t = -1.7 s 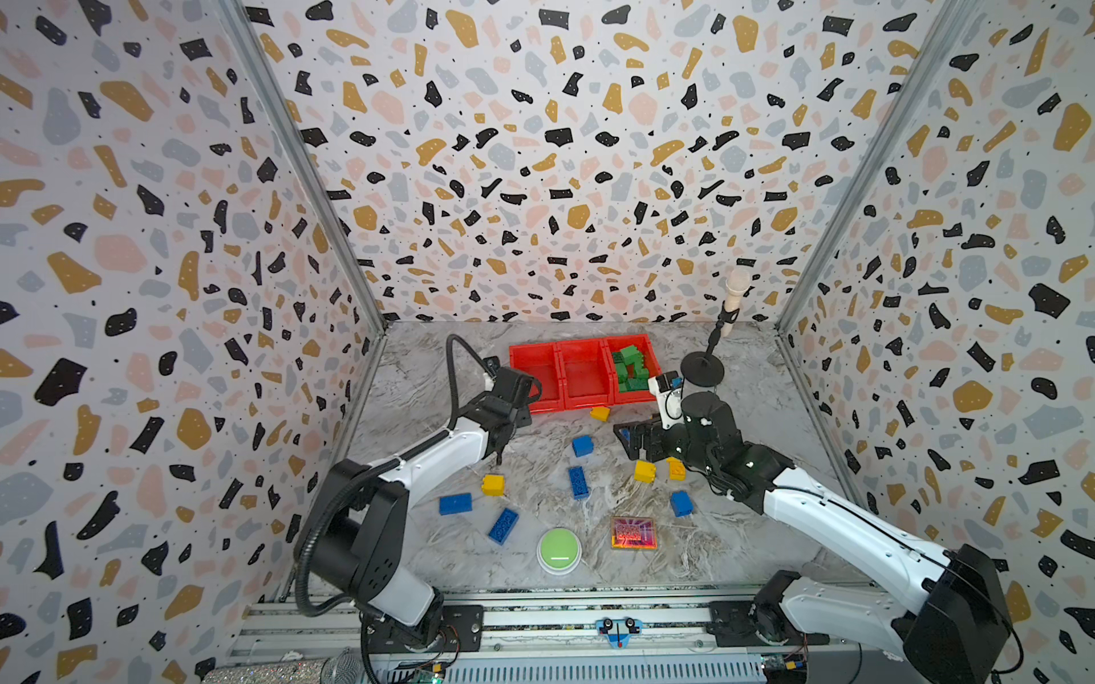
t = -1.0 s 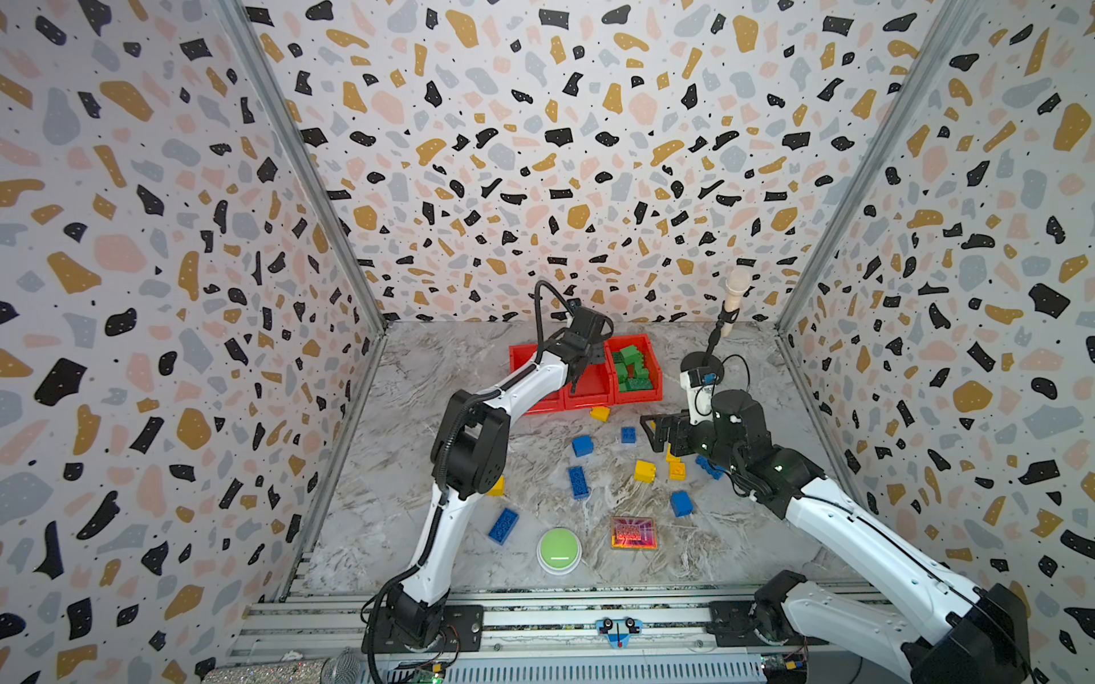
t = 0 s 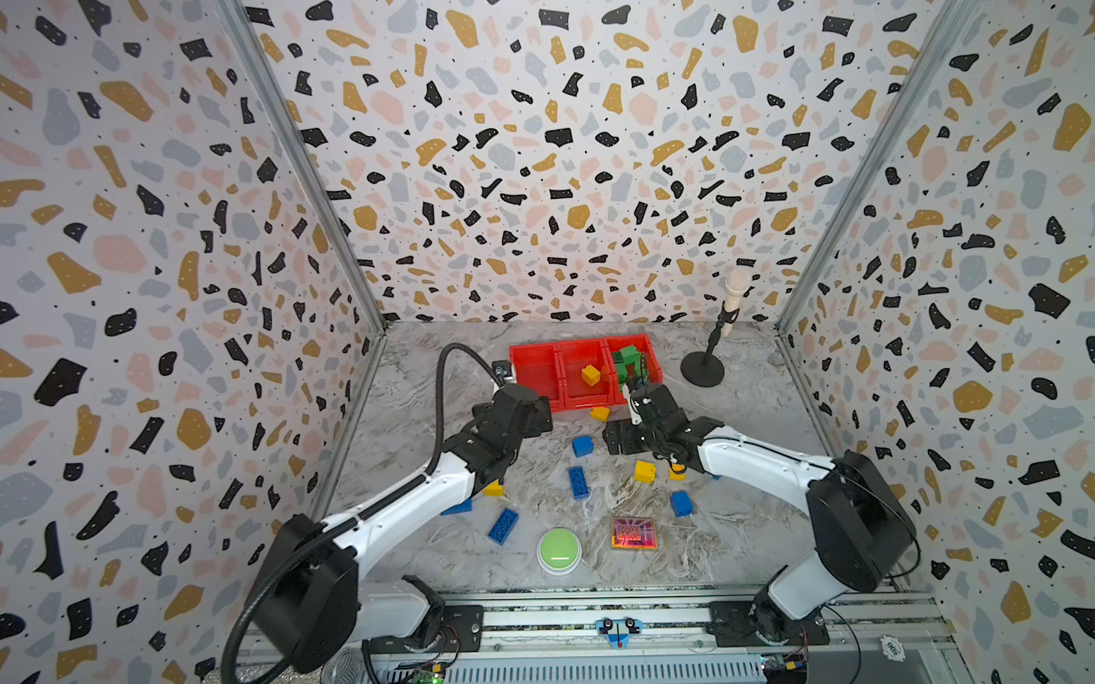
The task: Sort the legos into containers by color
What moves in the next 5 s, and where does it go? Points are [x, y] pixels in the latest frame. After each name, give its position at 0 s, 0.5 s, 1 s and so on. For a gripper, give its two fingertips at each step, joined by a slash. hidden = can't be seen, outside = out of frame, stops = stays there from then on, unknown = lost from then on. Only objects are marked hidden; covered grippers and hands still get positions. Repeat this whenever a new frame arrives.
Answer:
small yellow brick: [600, 412] hidden hidden hidden hidden hidden [611, 446] hidden hidden hidden hidden
left gripper: [517, 412]/[547, 421] [489, 434]/[519, 444] [475, 442]/[506, 452] [473, 441]/[503, 451] [472, 441]/[503, 451] [477, 447]/[508, 457] [482, 455]/[513, 464] [484, 459]/[515, 468] [484, 465]/[515, 474] [485, 475]/[516, 483] [488, 483]/[519, 492]
right gripper: [606, 429]/[611, 451] [593, 415]/[597, 436] [585, 409]/[589, 428] [588, 410]/[591, 425] [587, 412]/[591, 424] [584, 415]/[588, 428] [595, 428]/[598, 441] [597, 435]/[601, 448] [595, 439]/[600, 453] [590, 406]/[594, 420] [582, 360]/[586, 376]

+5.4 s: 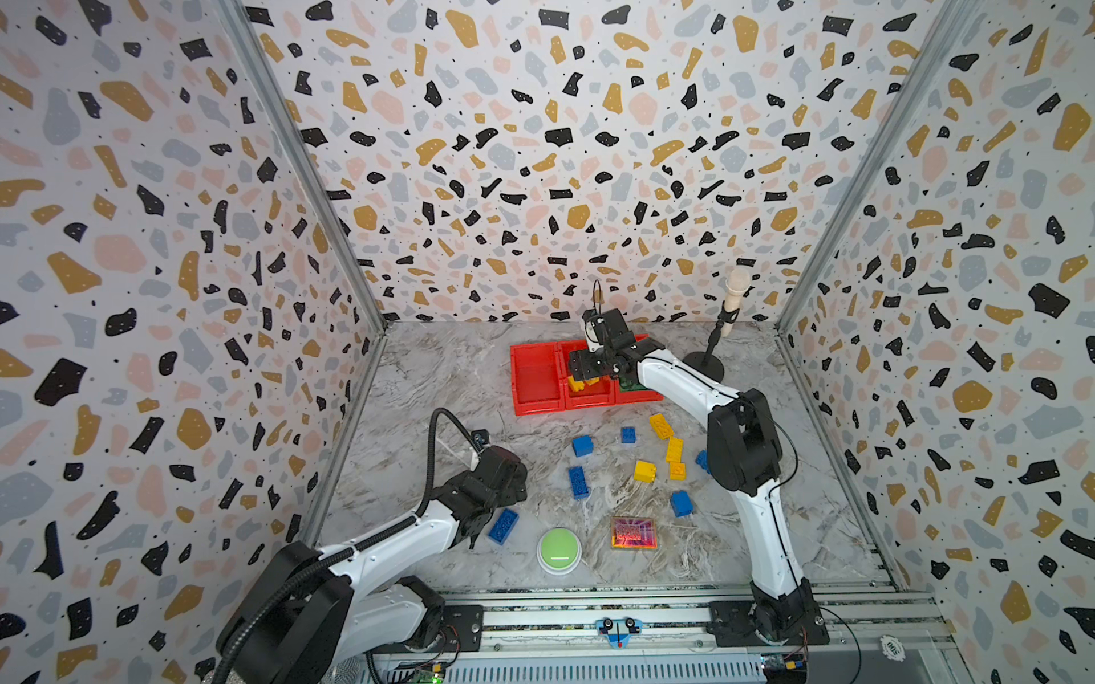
left gripper: [489, 486]/[520, 494] [493, 484]/[515, 490] [509, 453]/[524, 458] [548, 381]/[562, 386] [573, 352]/[596, 357] [544, 396]/[573, 402] [508, 439]/[538, 447] [487, 447]/[518, 457] [482, 450]/[513, 460] [495, 452]/[525, 462] [520, 452]/[550, 463]
right gripper: [571, 359]/[577, 380] [582, 380]/[590, 402] [603, 401]/[614, 426] [637, 418]/[648, 446] [648, 422]/[660, 451] [641, 448]/[649, 474] [635, 471]/[639, 494] [629, 469]/[633, 486] [623, 459]/[626, 473] [628, 447]/[632, 462] [642, 431]/[647, 449]

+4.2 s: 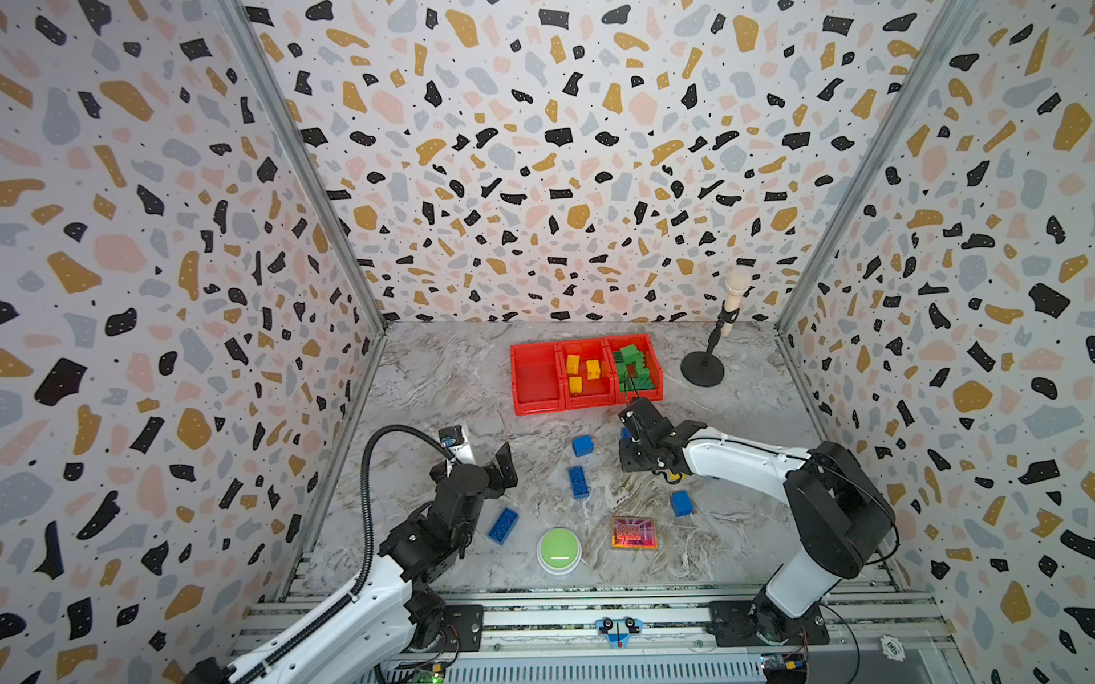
long yellow brick: hidden hidden hidden [660, 426] hidden hidden hidden [580, 374] stops
left gripper: [481, 451]/[512, 462] [506, 452]/[537, 462] [532, 453]/[562, 463] [562, 452]/[590, 462] [583, 454]/[609, 466] [568, 458]/[595, 470] [544, 463]/[573, 473] [520, 467]/[551, 477] [541, 467]/[571, 477] [567, 463]/[595, 473] [557, 462]/[586, 472]
right gripper: [621, 455]/[624, 469] [635, 439]/[639, 456] [649, 424]/[653, 444] [659, 417]/[664, 438] [655, 423]/[658, 439] [633, 405]/[636, 421] [606, 380]/[611, 399] [580, 356]/[585, 376] [624, 398]/[629, 418] [660, 441]/[663, 459] [649, 430]/[652, 443]

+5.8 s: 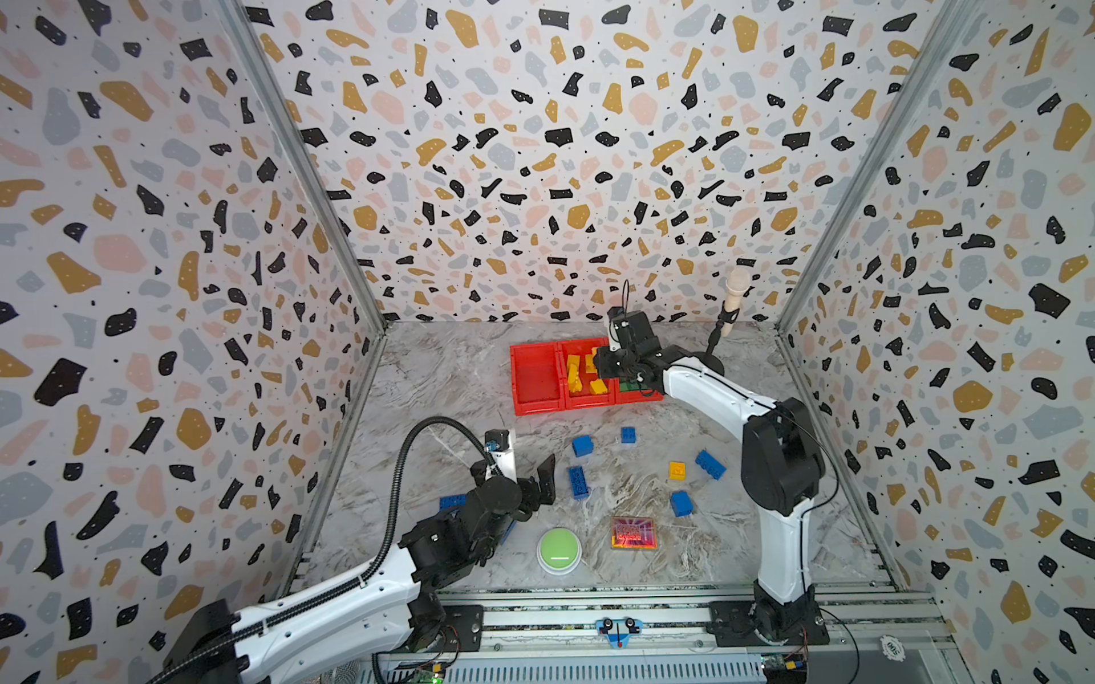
yellow square brick: [676, 470] [676, 470] [676, 470] hidden hidden [583, 371] stops
left gripper: [522, 465]/[553, 474] [515, 467]/[546, 475] [555, 468]/[584, 479] [558, 464]/[587, 474] [549, 463]/[578, 474] [526, 467]/[557, 478] [548, 465]/[577, 475] [580, 450]/[607, 460] [594, 439]/[617, 449] [597, 429]/[614, 437] [582, 402]/[595, 409]
right gripper: [595, 363]/[599, 376] [591, 364]/[596, 384] [651, 441]/[655, 465] [663, 462]/[667, 478] [647, 434]/[650, 450] [587, 365]/[592, 385] [595, 367]/[603, 390] [627, 412]/[636, 440] [639, 421]/[651, 451] stops

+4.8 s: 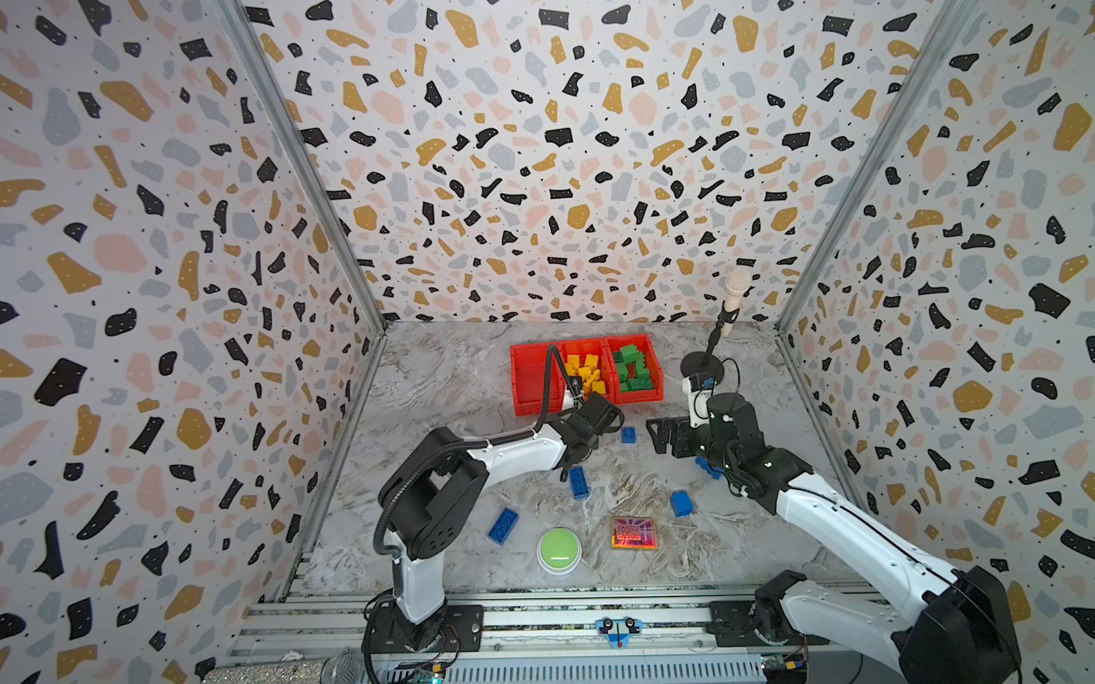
small blue brick: [628, 434] [628, 434] [628, 434] hidden hidden hidden hidden [530, 393] stops
left gripper: [599, 422]/[613, 429] [547, 363]/[561, 368] [536, 368]/[563, 373] [502, 409]/[531, 417] [472, 445]/[503, 455] [474, 450]/[504, 460] [478, 461]/[508, 471] [498, 470]/[528, 480] [555, 472]/[583, 480] [587, 476]/[609, 484] [585, 452]/[598, 459]
right gripper: [645, 421]/[657, 451] [647, 427]/[659, 458] [642, 441]/[652, 465] [628, 438]/[634, 459] [615, 435]/[618, 452] [594, 419]/[598, 433] [549, 384]/[554, 401] [538, 366]/[546, 388] [603, 383]/[614, 411] [634, 408]/[646, 437] [639, 412]/[650, 441]

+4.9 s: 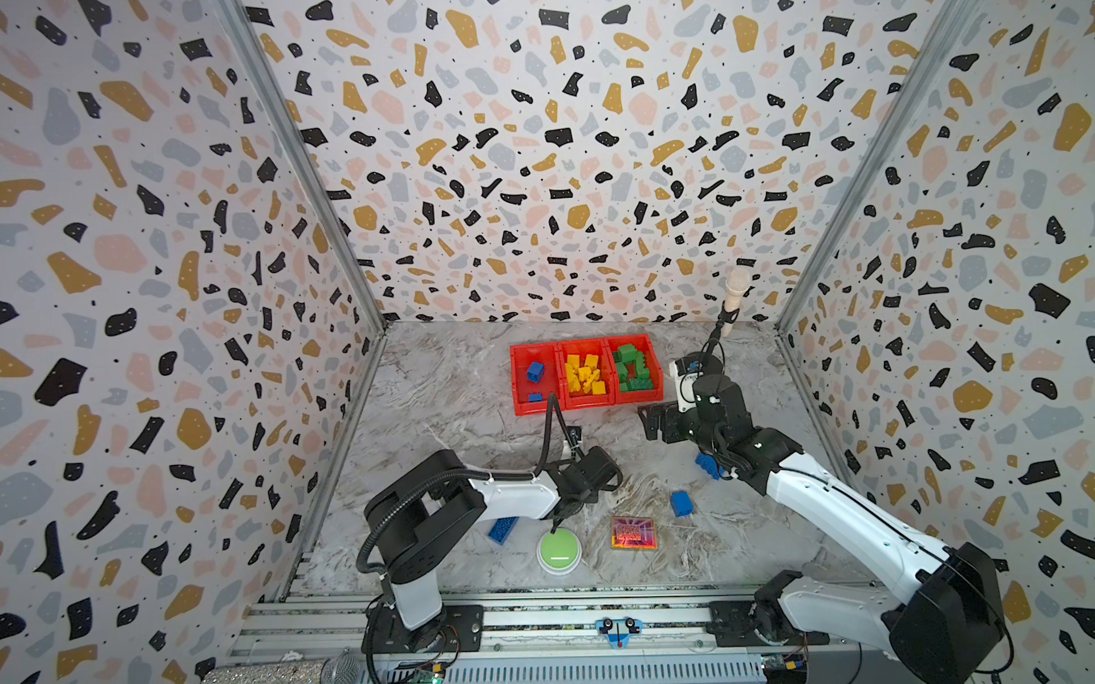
blue square brick: [681, 503] [681, 503] [681, 503] [681, 503] hidden hidden hidden [542, 391] stops
left gripper: [594, 479]/[607, 486] [561, 380]/[573, 385] [537, 352]/[561, 357] [529, 380]/[558, 386] [501, 426]/[532, 433] [491, 431]/[522, 438] [476, 451]/[506, 460] [475, 466]/[506, 474] [507, 467]/[538, 475] [570, 458]/[599, 467] [566, 453]/[595, 462]
right gripper: [638, 410]/[650, 439] [640, 416]/[650, 445] [643, 426]/[652, 455] [657, 463]/[660, 489] [659, 491]/[662, 511] [652, 492]/[655, 508] [566, 390]/[571, 404] [543, 366]/[550, 388] [617, 395]/[621, 416] [690, 427]/[686, 450] [686, 453]/[683, 472]

